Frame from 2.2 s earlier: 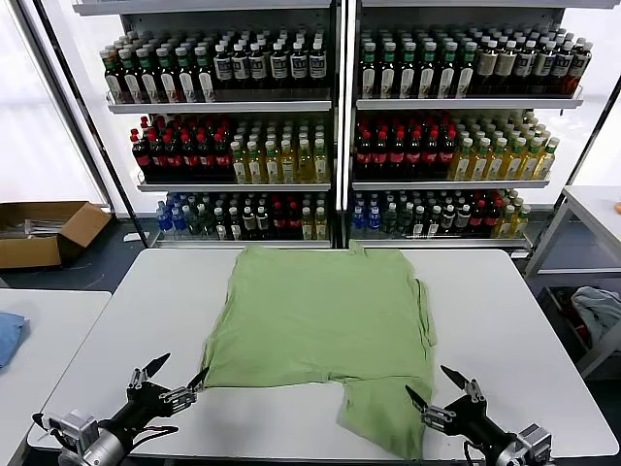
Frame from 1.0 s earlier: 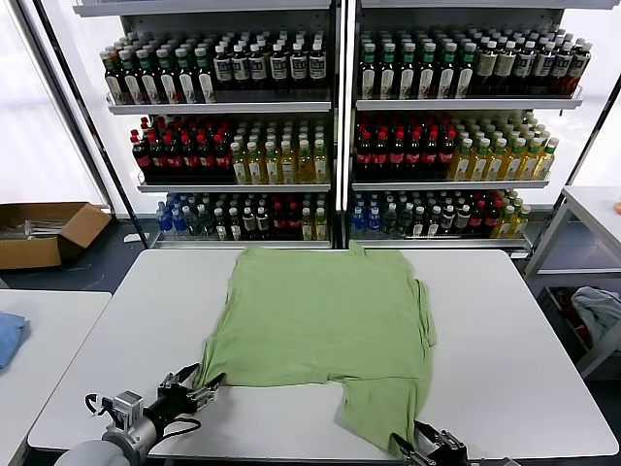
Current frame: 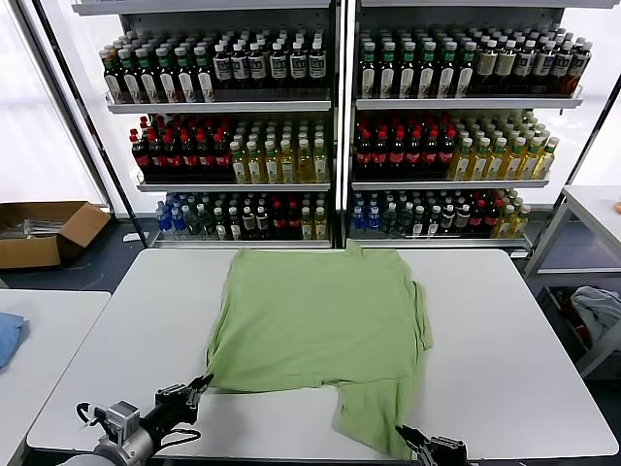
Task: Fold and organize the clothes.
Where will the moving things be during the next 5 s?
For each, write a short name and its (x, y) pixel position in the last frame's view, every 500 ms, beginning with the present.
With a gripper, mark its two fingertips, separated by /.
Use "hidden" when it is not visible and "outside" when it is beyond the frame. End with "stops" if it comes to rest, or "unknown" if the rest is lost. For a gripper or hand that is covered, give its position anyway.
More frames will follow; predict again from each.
green polo shirt: (322, 330) (320, 335) (320, 337) (320, 338) (319, 342) (317, 342) (316, 331) (314, 320) (312, 313) stops
robot's left gripper: (210, 375)/(212, 376) (206, 378)/(208, 379) (207, 379)/(209, 380) (208, 378)/(210, 379) (207, 379)/(209, 380) (200, 382)/(203, 383) (203, 371)/(205, 372) (203, 345)/(205, 346) (203, 324)/(207, 325) (188, 330)/(212, 336) (192, 345)/(225, 353)
robot's right gripper: (399, 429)/(397, 431) (400, 439)/(397, 442) (401, 430)/(381, 448) (400, 430)/(377, 451) (393, 448)/(388, 452) (398, 441)/(395, 443) (398, 382)/(396, 384) (397, 321)/(395, 322) (390, 293)/(382, 295) (421, 301)/(394, 308) (435, 342)/(403, 351)

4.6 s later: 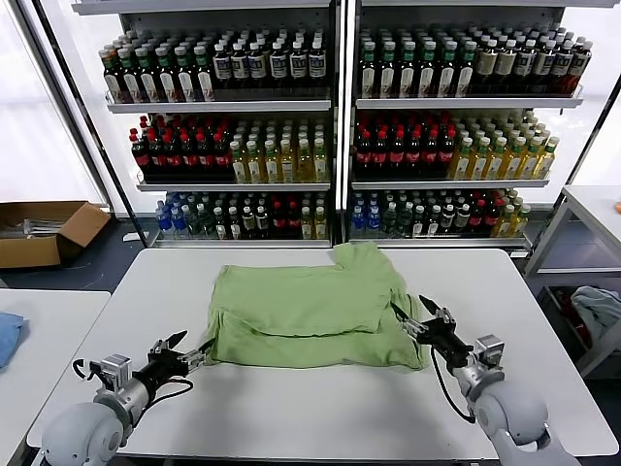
green polo shirt: (313, 314) (313, 314) (314, 316) (315, 318) (316, 320) (318, 338) (311, 363) (307, 376) stops
robot's left gripper: (187, 335)/(215, 342) (192, 345)/(225, 353) (201, 347)/(221, 351) (209, 351)/(212, 352) (211, 354)/(213, 355) (201, 373)/(203, 374) (178, 416)/(180, 417) (158, 408)/(172, 415) (143, 364)/(177, 379) (153, 333)/(186, 345) (180, 314)/(210, 322)
robot's right gripper: (429, 310)/(398, 318) (431, 346)/(403, 353) (407, 359)/(399, 361) (407, 362)/(405, 363) (420, 365)/(418, 366) (434, 389)/(431, 390) (435, 417)/(432, 418) (442, 407)/(423, 416) (443, 330)/(411, 346) (414, 287)/(386, 298) (391, 283)/(365, 294)

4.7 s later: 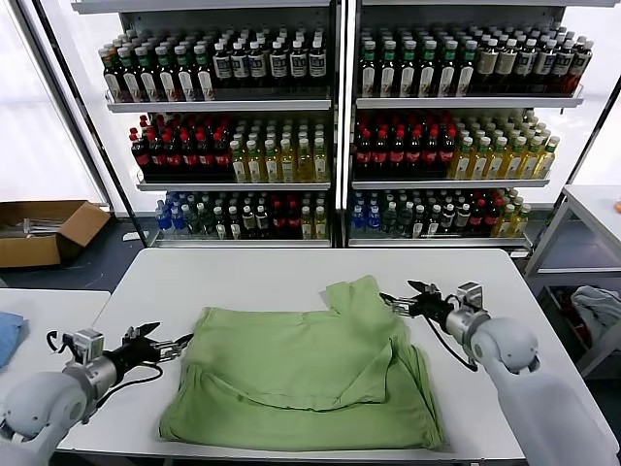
green polo shirt: (307, 376) (307, 376) (307, 376) (307, 376) (307, 375) (306, 376) (305, 383) (305, 396) (306, 403) stops
robot's left gripper: (162, 325)/(193, 335) (190, 308)/(219, 316) (201, 308)/(229, 315) (212, 315)/(223, 318) (215, 314)/(217, 315) (212, 306)/(214, 306) (205, 321)/(207, 321) (200, 350)/(202, 350) (185, 369)/(194, 374) (158, 361)/(192, 372) (165, 391)/(205, 391)
robot's right gripper: (403, 283)/(376, 294) (387, 283)/(361, 293) (378, 290)/(357, 299) (367, 295)/(361, 298) (365, 289)/(363, 290) (372, 282)/(370, 282) (394, 305)/(392, 306) (407, 354)/(405, 355) (426, 366)/(415, 370) (494, 332)/(461, 337) (521, 326)/(483, 329)

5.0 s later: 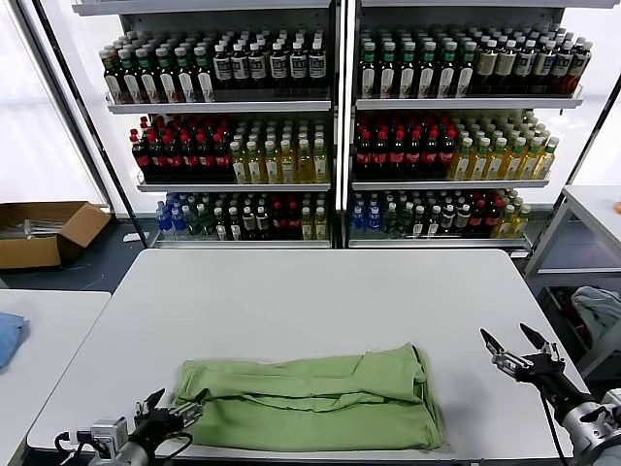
green polo shirt: (309, 404) (302, 403) (296, 403) (243, 394) (160, 379) (170, 374) (191, 383) (204, 389) (209, 390) stops
robot's left gripper: (165, 391)/(205, 391) (182, 403)/(203, 401) (190, 399)/(193, 399) (109, 370)/(112, 370) (43, 325)/(46, 325) (90, 304)/(93, 303) (164, 322)/(166, 322) (219, 354)/(221, 354) (250, 381)/(260, 380) (207, 359)/(241, 359) (145, 355)/(183, 354)
robot's right gripper: (521, 326)/(483, 329) (527, 320)/(489, 323) (526, 312)/(488, 316) (528, 305)/(490, 310) (532, 303)/(494, 309) (535, 306)/(496, 310) (536, 312)/(496, 316) (537, 315)/(497, 319) (537, 315)/(497, 318) (535, 316)/(495, 319) (530, 319)/(490, 323)

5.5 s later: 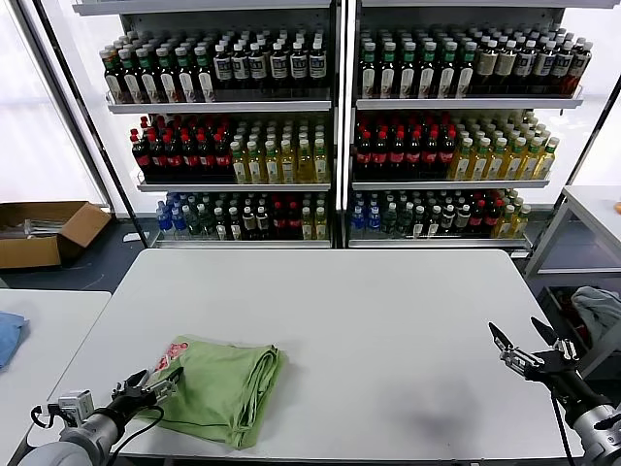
green polo shirt: (212, 390) (219, 390) (206, 386) (150, 376) (95, 365) (147, 369) (243, 354) (266, 367) (266, 367) (262, 367) (295, 369)
robot's left gripper: (147, 372)/(182, 369) (177, 372)/(191, 371) (169, 368)/(171, 367) (28, 339)/(31, 338) (18, 320)/(22, 319) (182, 345)/(185, 344) (273, 338)/(275, 338) (284, 327)/(304, 321) (232, 320)/(265, 309) (213, 320)/(246, 307) (204, 319)/(237, 305)
robot's right gripper: (530, 320)/(490, 324) (530, 322)/(490, 326) (528, 317)/(488, 321) (521, 313)/(481, 318) (524, 316)/(484, 320) (525, 321)/(484, 325) (500, 329)/(460, 334) (427, 344)/(391, 350) (341, 368)/(308, 376) (316, 372)/(302, 376) (340, 371)/(337, 372)

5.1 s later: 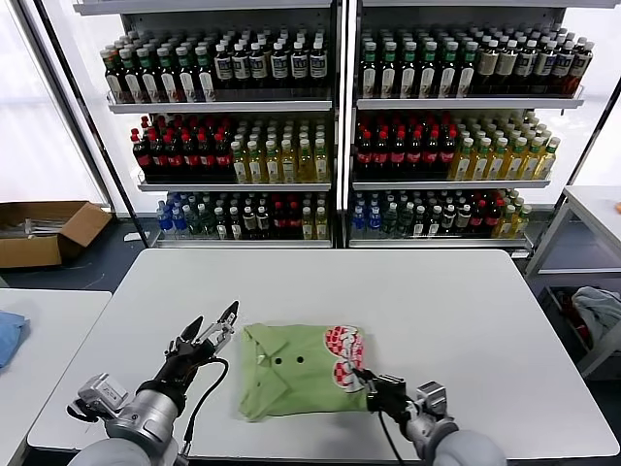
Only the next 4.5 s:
green polo shirt: (303, 370) (335, 369) stops
robot's left gripper: (204, 319)/(238, 305) (191, 317)/(227, 308) (192, 319)/(231, 316) (194, 325)/(232, 322) (194, 326)/(232, 324) (194, 326)/(232, 323) (186, 320)/(225, 319) (163, 311)/(205, 313) (126, 311)/(170, 314) (115, 312)/(161, 315)
robot's right gripper: (353, 370)/(350, 371) (405, 356)/(392, 362) (397, 336)/(364, 349) (377, 350)/(344, 363) (353, 332)/(318, 344) (345, 340)/(311, 354) (410, 297)/(372, 306) (489, 309)/(448, 313) (517, 323)/(474, 325) (528, 325)/(484, 326)

